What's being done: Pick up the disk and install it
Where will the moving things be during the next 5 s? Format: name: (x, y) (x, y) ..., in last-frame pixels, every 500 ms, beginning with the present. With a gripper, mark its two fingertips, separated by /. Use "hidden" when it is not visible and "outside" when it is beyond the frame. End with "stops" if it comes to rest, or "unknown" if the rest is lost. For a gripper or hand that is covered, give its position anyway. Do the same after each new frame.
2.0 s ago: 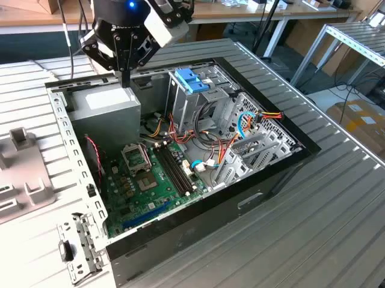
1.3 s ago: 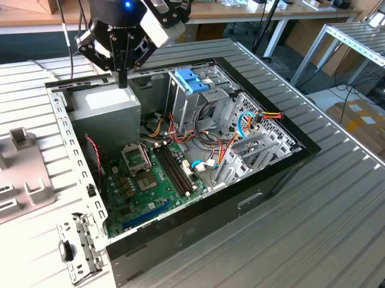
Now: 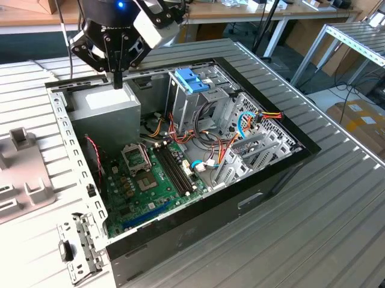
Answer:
gripper: (119, 88)/(119, 88) (117, 88)/(117, 88) (116, 88)/(115, 89) (113, 89)/(113, 89) (111, 89)/(110, 90) (109, 90)/(108, 90) (106, 90)/(106, 90) (104, 91)/(104, 91) (102, 91)/(101, 91) (100, 92)/(99, 92) (98, 92)/(97, 92)

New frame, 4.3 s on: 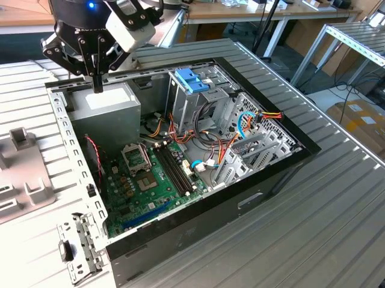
gripper: (100, 92)/(100, 92) (98, 92)/(98, 92) (97, 92)/(96, 92) (94, 93)/(94, 93) (92, 93)/(92, 93) (91, 94)/(90, 94) (89, 94)/(89, 94) (86, 94)/(86, 95) (85, 95)/(84, 95) (82, 95)/(82, 95) (80, 96)/(79, 96)

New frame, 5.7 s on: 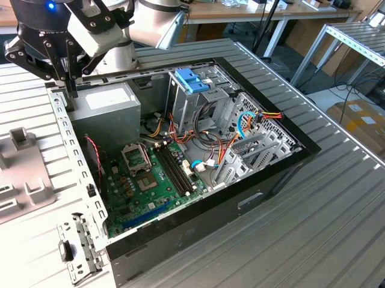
gripper: (75, 97)/(75, 97) (72, 97)/(72, 97) (70, 98)/(70, 98) (68, 98)/(67, 98) (66, 99)/(66, 99) (64, 99)/(64, 99) (62, 100)/(61, 100) (60, 100)/(59, 100) (57, 101)/(57, 101) (55, 101)/(54, 101) (53, 101)/(52, 102)

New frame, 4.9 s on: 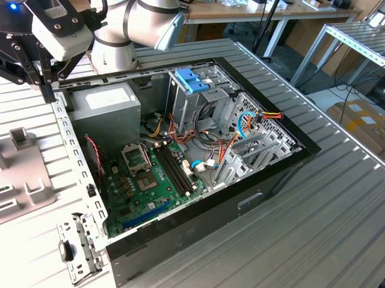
gripper: (53, 101)/(53, 101) (51, 102)/(50, 102) (48, 103)/(47, 103) (45, 103)/(45, 103) (42, 104)/(42, 104) (41, 104)/(40, 104) (38, 104)/(38, 105) (36, 105)/(35, 105) (31, 106)/(31, 106) (28, 107)/(27, 107) (23, 108)/(23, 108)

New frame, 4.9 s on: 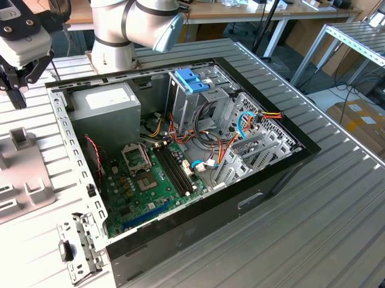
gripper: (24, 107)/(24, 108) (21, 108)/(20, 108) (17, 109)/(17, 109) (13, 110)/(12, 110) (10, 110)/(9, 111) (6, 111)/(6, 111) (2, 112)/(2, 112) outside outside outside outside

